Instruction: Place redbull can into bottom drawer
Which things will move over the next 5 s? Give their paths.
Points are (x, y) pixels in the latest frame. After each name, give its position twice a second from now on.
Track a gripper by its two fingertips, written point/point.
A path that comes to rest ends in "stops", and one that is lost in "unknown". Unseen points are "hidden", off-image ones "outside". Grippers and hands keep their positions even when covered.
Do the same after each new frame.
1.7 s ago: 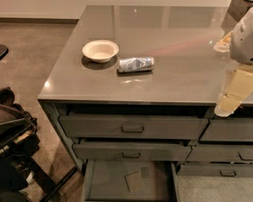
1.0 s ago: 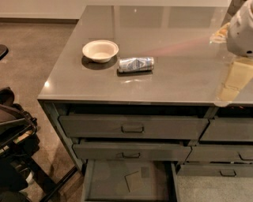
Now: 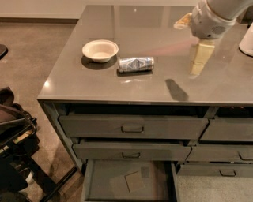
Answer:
silver and blue Red Bull can: (136, 65) (136, 65) (136, 65) (136, 65) (136, 65) (136, 65) (136, 65) (136, 64) (135, 64) (136, 62) (140, 60)
robot gripper with yellow fingers: (193, 77)/(175, 26) (183, 75)/(168, 27) (173, 74)/(161, 28) (162, 73)/(152, 29) (147, 71)/(137, 30) (142, 74)/(132, 37) (137, 76)/(128, 44) (133, 77)/(125, 50) (131, 73)/(125, 54) (130, 70)/(126, 55) (133, 67)/(129, 52)

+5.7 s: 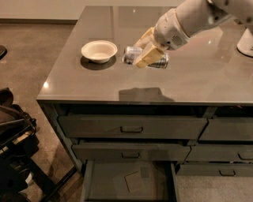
silver and blue Red Bull can: (145, 58) (149, 64) (153, 71) (156, 81) (161, 107) (161, 127) (160, 132) (159, 139) (154, 152) (149, 158) (148, 162)
robot gripper with yellow fingers: (137, 65)/(134, 48) (138, 71)/(138, 53) (140, 77)/(142, 58) (142, 86)/(146, 66) (146, 110)/(153, 92) (148, 129)/(154, 113) (148, 134)/(155, 119) (147, 140)/(154, 126) (144, 151)/(152, 140) (140, 158)/(148, 147) (139, 161)/(148, 151)

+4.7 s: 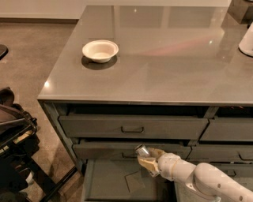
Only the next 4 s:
silver and blue Red Bull can: (147, 161) (148, 162) (150, 168) (151, 175) (153, 183) (152, 183) (152, 183) (151, 185) (151, 185)
robot gripper with yellow fingers: (139, 160)/(147, 150) (140, 162)/(148, 151) (141, 167)/(150, 157) (144, 173)/(152, 165) (146, 180)/(154, 174) (146, 180)/(154, 174) (146, 180)/(153, 175) (145, 181)/(153, 176) (145, 181)/(153, 177)

